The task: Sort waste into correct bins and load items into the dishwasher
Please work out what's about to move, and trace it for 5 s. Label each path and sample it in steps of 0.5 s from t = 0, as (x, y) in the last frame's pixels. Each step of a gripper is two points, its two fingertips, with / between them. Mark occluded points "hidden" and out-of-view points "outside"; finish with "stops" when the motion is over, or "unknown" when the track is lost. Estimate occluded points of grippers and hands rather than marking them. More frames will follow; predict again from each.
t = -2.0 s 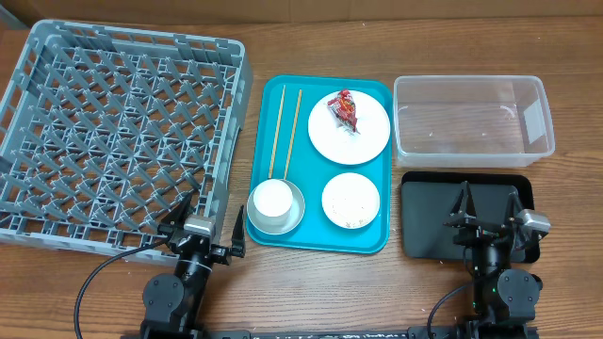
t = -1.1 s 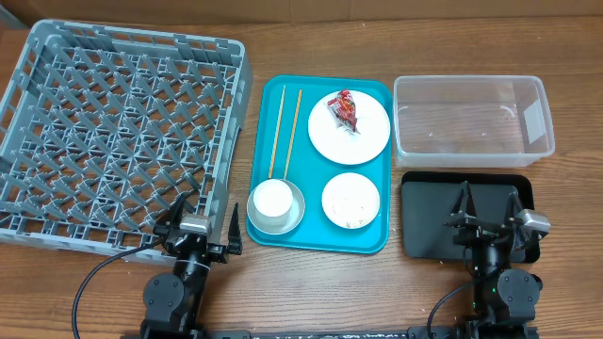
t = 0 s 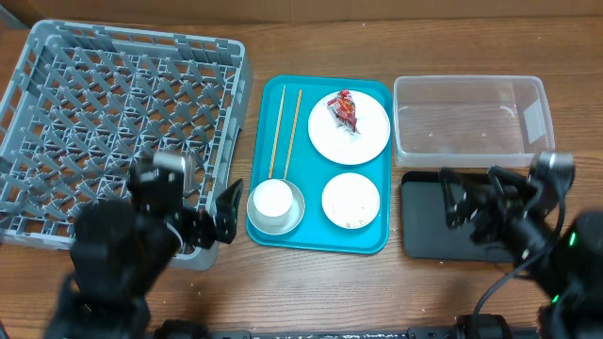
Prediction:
white cup: (272, 199) (272, 199) (272, 199) (272, 199) (279, 195) (334, 147) (344, 149) (338, 147) (325, 141) (311, 134) (297, 128)
robot's left gripper: (184, 168)/(240, 183) (208, 176)/(254, 180) (136, 166)/(198, 155) (124, 183)/(189, 169) (124, 184)/(189, 171) (154, 176)/(214, 174) (256, 154)/(274, 167) (281, 139)/(279, 141) (291, 144)/(287, 147) stops
robot's right gripper: (441, 169)/(487, 168) (400, 136)/(430, 144) (282, 200)/(312, 196) (284, 194)/(297, 194) (300, 193)/(300, 193) (363, 142)/(363, 142) (375, 141)/(375, 141) (370, 133)/(370, 133) (321, 127)/(321, 127) (315, 118)/(315, 118) (316, 110)/(316, 110)

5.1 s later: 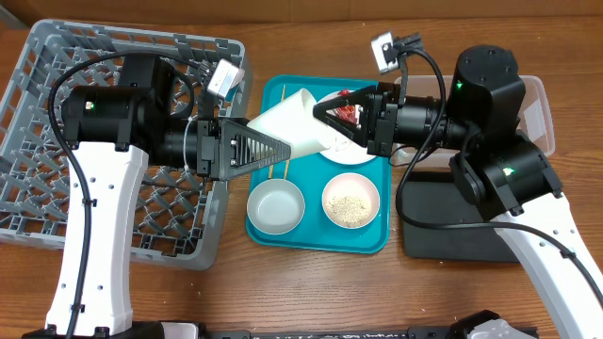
white cup: (294, 126) (299, 129) (301, 129) (292, 136) (244, 168) (196, 199) (171, 222) (181, 230) stops
robot's left gripper: (293, 145)/(288, 149) (293, 144)/(288, 148) (293, 137)/(289, 146) (292, 138)/(290, 145) (203, 170)/(227, 161) (136, 218)/(167, 202) (160, 239)/(188, 223) (149, 236)/(195, 208) (178, 162)/(227, 160) (162, 179)/(225, 197) (164, 182)/(225, 199)
robot's right gripper: (317, 112)/(317, 112) (326, 114)/(326, 114) (326, 118)/(326, 118) (322, 126)/(330, 114) (337, 148)/(368, 157) (329, 169)/(368, 175) (328, 171)/(367, 178) (329, 170)/(368, 177) (333, 148)/(369, 150) (340, 119)/(368, 118) (360, 127)/(360, 127)

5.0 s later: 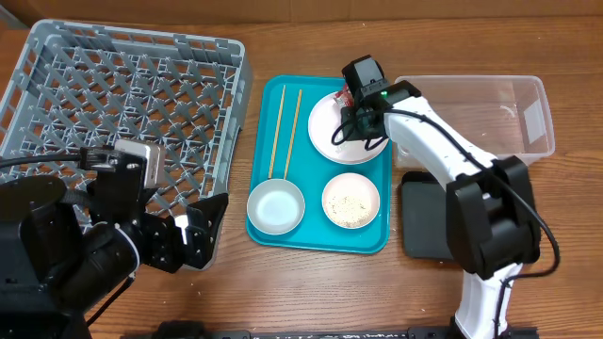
red wrapper: (349, 103) (389, 81) (418, 118) (428, 131) (428, 131) hidden (428, 131) hidden (428, 131) stops
crumpled white napkin: hidden (352, 131) (352, 131) hidden hidden hidden (408, 138) hidden (412, 136) stops
pinkish white bowl: (351, 201) (351, 201) (351, 201) (351, 201) (351, 201) (351, 201) (351, 201) (351, 201) (351, 201) (353, 199) (370, 201)
robot's right gripper: (360, 127)/(360, 127) (399, 110)/(399, 110) (406, 131)/(434, 137) (312, 124)/(353, 119) (351, 135)/(358, 135) (362, 136)/(362, 136) (394, 129)/(423, 134) (359, 158)/(396, 156) (324, 199)/(347, 195) (326, 203)/(336, 201) (335, 204)/(335, 204)

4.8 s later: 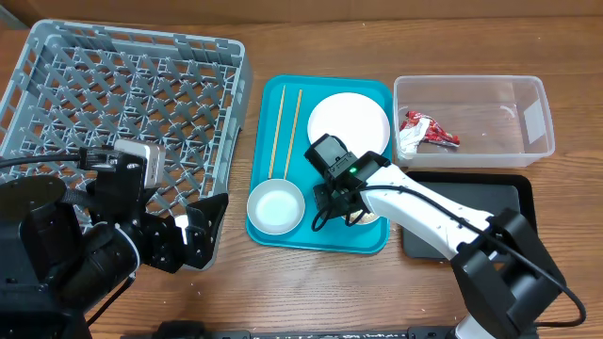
pinkish white bowl: (357, 198) (390, 205) (424, 213) (449, 217) (442, 205) (436, 198) (439, 198) (427, 198) (387, 197) (360, 202) (356, 204)
white rice: (356, 206) hidden hidden hidden hidden (436, 231) (436, 232) (436, 230) (436, 226) stops
robot's right gripper: (333, 204)/(334, 204) (341, 200)/(341, 200) (422, 196)/(422, 196) (435, 212)/(435, 212) (435, 196)/(435, 196) (445, 192)/(445, 192) (454, 189)/(454, 189) (437, 197)/(437, 197) (371, 193)/(371, 193) (336, 200)/(339, 200) (323, 177)/(349, 177)

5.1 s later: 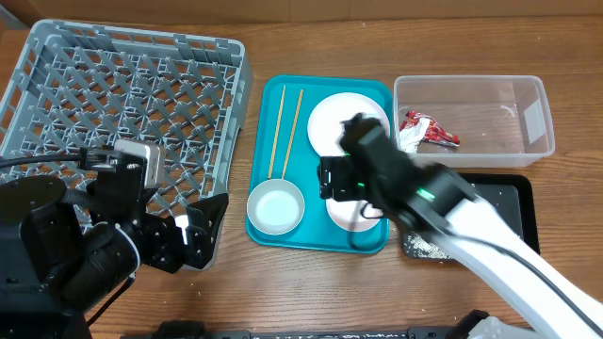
wooden chopstick: (277, 132) (277, 132) (277, 132) (277, 132) (277, 132) (277, 132) (277, 132) (277, 132) (277, 132) (276, 132) (250, 125)
robot's left gripper: (164, 182)/(225, 199) (164, 182)/(225, 199) (164, 182)/(225, 199) (164, 182)/(225, 199) (164, 182)/(225, 199) (164, 182)/(225, 199) (171, 180)/(231, 197) (225, 169)/(266, 168) (266, 148)/(285, 150) (274, 156)/(274, 156) (234, 116)/(234, 116)
robot's right gripper: (319, 170)/(364, 168) (362, 170)/(417, 162) (484, 160)/(545, 166) (471, 191)/(525, 201) (460, 186)/(510, 193) stops

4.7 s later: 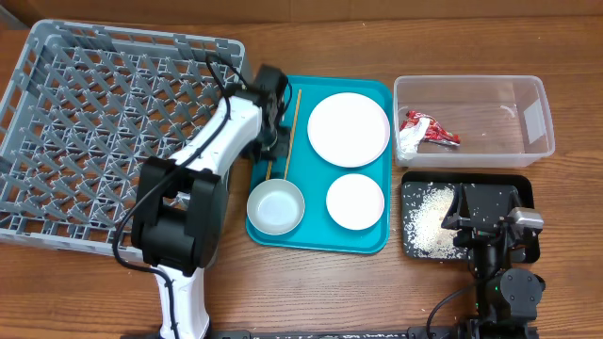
wooden chopstick: (276, 133) (237, 121) (211, 114) (212, 118) (213, 121) (213, 123) (207, 124) (207, 124) (210, 124) stops
wooden chopstick: (293, 135) (293, 135) (293, 135) (293, 135) (293, 135) (284, 124) (241, 118) (215, 124) stops
robot's left gripper: (271, 153)/(272, 154) (204, 118)/(205, 118) (201, 140)/(214, 142) (225, 121)/(254, 122) (280, 144)/(300, 150) (283, 154)/(283, 154) (212, 112)/(213, 112) (195, 148)/(215, 152) (180, 141)/(211, 143) (235, 187)/(272, 189) (245, 210)/(261, 210)

